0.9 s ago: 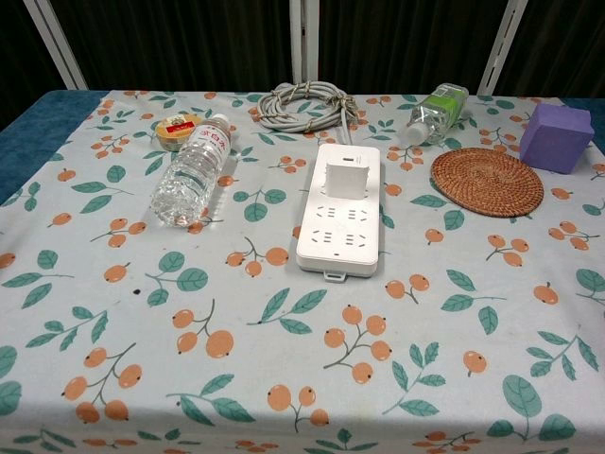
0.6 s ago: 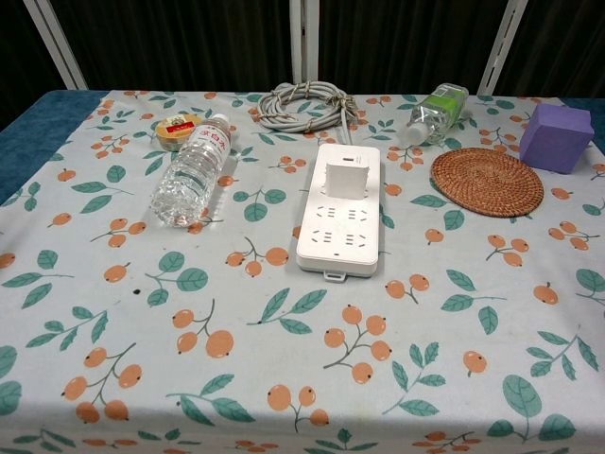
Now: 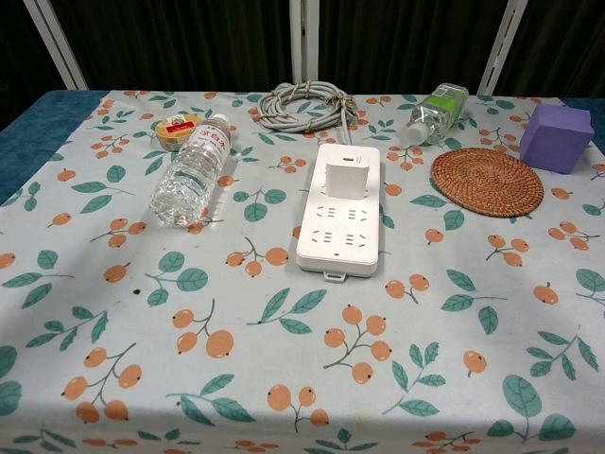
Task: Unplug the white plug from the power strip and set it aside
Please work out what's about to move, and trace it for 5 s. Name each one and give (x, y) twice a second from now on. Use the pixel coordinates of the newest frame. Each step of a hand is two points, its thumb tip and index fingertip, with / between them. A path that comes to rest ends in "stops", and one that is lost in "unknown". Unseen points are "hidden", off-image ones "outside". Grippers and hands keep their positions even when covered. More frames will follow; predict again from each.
white plug: (347, 176) (347, 176) (347, 176) (347, 176) (347, 176) (348, 176) (350, 175) (354, 174) (354, 170) (360, 152) (412, 134)
left robot hand: outside (206, 255)/(288, 178) (288, 283)/(366, 223) (290, 290)/(363, 231) (290, 294)/(362, 236) (290, 292)/(361, 235) (291, 292)/(361, 235) (293, 292)/(361, 234) (294, 290)/(362, 232) (294, 291)/(361, 232) (284, 273)/(352, 209)
right robot hand: outside (469, 131)/(399, 43) (384, 164)/(323, 104) (368, 181)/(323, 141) (353, 191)/(323, 168) (346, 190)/(324, 175) (347, 186)/(326, 173) (350, 183)/(329, 170) (349, 178)/(329, 164) (354, 159)/(334, 145) (405, 140)/(384, 125)

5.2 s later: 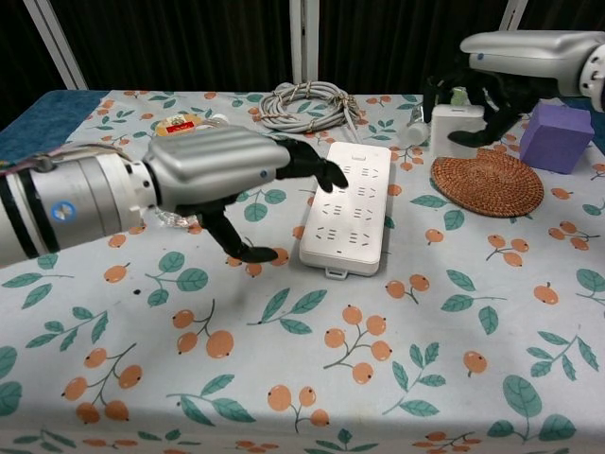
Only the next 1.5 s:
white plug: (457, 131) (479, 200) (451, 210) (451, 210)
left robot hand: (276, 254)/(344, 186) (166, 160)/(213, 70) (76, 126)/(106, 26) outside
right robot hand: (449, 136)/(427, 121) (506, 198)/(468, 156) (528, 201)/(469, 117) outside

